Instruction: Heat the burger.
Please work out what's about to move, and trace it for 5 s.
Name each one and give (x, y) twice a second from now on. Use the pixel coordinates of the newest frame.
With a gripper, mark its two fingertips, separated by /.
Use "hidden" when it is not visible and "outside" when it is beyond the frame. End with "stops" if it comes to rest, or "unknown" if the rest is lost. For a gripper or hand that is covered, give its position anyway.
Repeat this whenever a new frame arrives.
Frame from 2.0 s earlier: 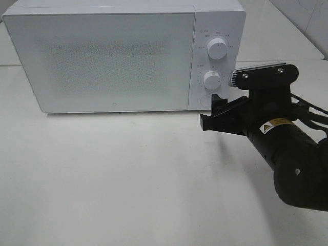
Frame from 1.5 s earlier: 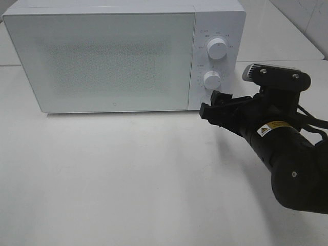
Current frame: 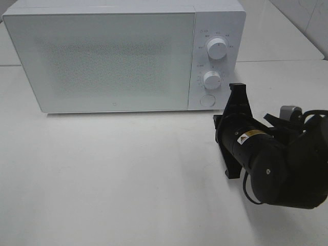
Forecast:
white microwave door: (107, 61) (107, 61) (107, 61) (107, 61) (107, 61) (106, 63) (93, 81) (68, 100) (56, 106) stops
right gripper: (215, 116)/(215, 120) (209, 108)/(210, 112) (205, 101)/(205, 105) (204, 99)/(205, 102) (204, 98)/(204, 101) (204, 97)/(205, 100) (204, 96)/(205, 100) (204, 97)/(205, 101) (205, 101)/(206, 104) (206, 106)/(207, 109) (206, 115)/(208, 118)

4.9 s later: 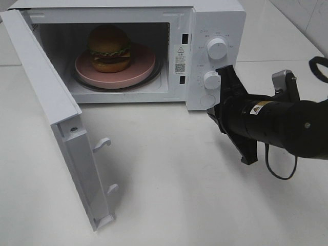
right gripper: (208, 110)/(209, 113) (200, 124)/(202, 124) (196, 125)/(199, 118) (207, 126)/(211, 116) (209, 136)/(206, 124) (212, 138)/(204, 116) (211, 139)/(200, 107) (185, 123)/(175, 93) (159, 110)/(151, 82) (143, 104)/(136, 77) (131, 101)/(128, 74)

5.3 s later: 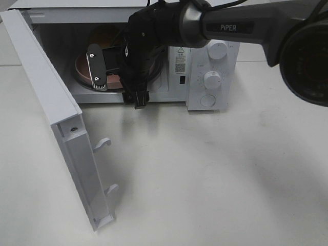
burger: (110, 49) (110, 49) (111, 50) (111, 52) (108, 57) (110, 59) (112, 61) (128, 67) (153, 77) (174, 87) (203, 92)
pink plate: (115, 66) (115, 66) (116, 66) (117, 68) (117, 73) (120, 77) (124, 79) (140, 88) (168, 101) (190, 112) (220, 121)
right gripper: (124, 98)/(122, 73) (120, 103)/(119, 76) (119, 87)/(119, 82) (121, 89)/(120, 84) (125, 95)/(124, 90) (135, 98)/(134, 93) (146, 101)/(145, 96) (169, 110)/(167, 105) (197, 125)/(196, 119) (221, 143)/(219, 136) (248, 168)/(242, 156)

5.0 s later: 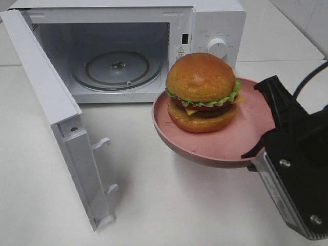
burger: (203, 92) (251, 96) (301, 82) hidden hidden hidden hidden hidden hidden hidden hidden
pink plate: (220, 121) (271, 131) (316, 115) (327, 100) hidden hidden hidden hidden hidden hidden hidden
right gripper: (248, 168)/(242, 156) (295, 183)/(289, 170) outside outside outside outside outside outside (321, 203)/(319, 190) (313, 210)/(316, 196) (311, 207)/(316, 193)

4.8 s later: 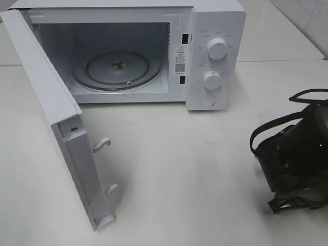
pink plate: hidden (327, 202) (327, 195) (327, 187) (327, 181) (327, 177) stops
right gripper: (313, 208)/(317, 195) (308, 207)/(316, 190) (299, 204)/(316, 185) (301, 196)/(322, 178) outside outside outside outside outside outside outside

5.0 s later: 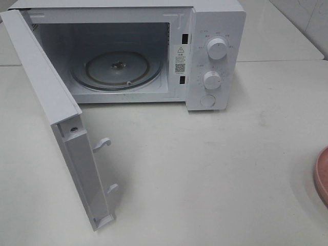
white microwave door: (53, 107) (53, 107) (53, 107) (53, 107) (53, 107) (53, 107) (59, 105) (82, 89) (101, 75) (105, 67) (106, 62)
left gripper: outside outside outside outside outside outside (32, 85)/(35, 90) (68, 73)/(71, 76) (100, 61)/(104, 63) (119, 50)/(123, 51) (131, 47)/(135, 47)

